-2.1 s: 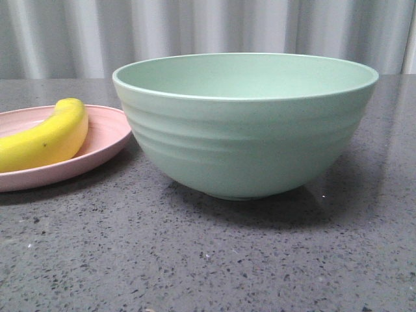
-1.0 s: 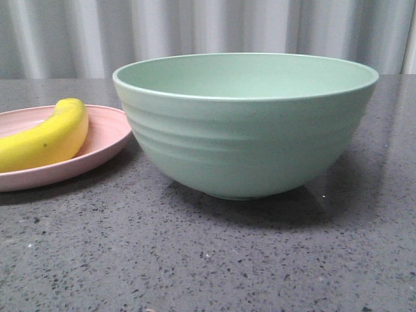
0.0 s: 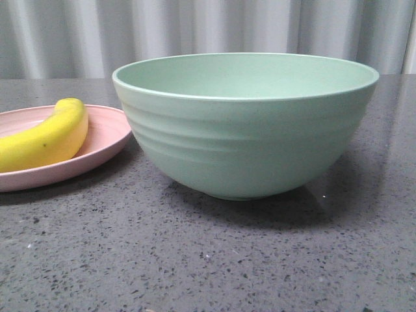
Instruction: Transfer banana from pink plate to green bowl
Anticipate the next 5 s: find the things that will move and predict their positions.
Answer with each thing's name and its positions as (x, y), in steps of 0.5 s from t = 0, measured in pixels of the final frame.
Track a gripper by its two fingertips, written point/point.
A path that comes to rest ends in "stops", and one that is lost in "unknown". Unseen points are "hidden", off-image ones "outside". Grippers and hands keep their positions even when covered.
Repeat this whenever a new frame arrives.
yellow banana: (34, 143) (34, 143) (34, 143) (34, 143) (34, 143) (34, 143) (34, 143) (34, 143) (56, 117) (86, 67) (110, 26)
left black gripper: outside outside outside outside outside outside (56, 118)/(36, 111) (73, 148)/(45, 133) (91, 129)/(66, 113) (138, 70)/(111, 57) (176, 23)/(146, 12)

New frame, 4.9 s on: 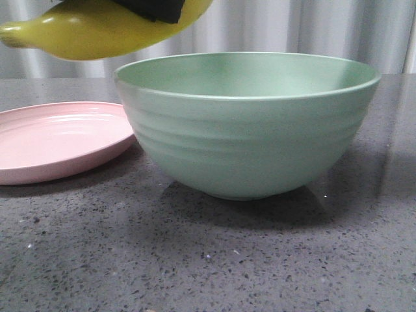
yellow banana: (110, 26) (110, 27) (133, 43) (237, 35) (242, 55) (247, 75) (252, 94) stops

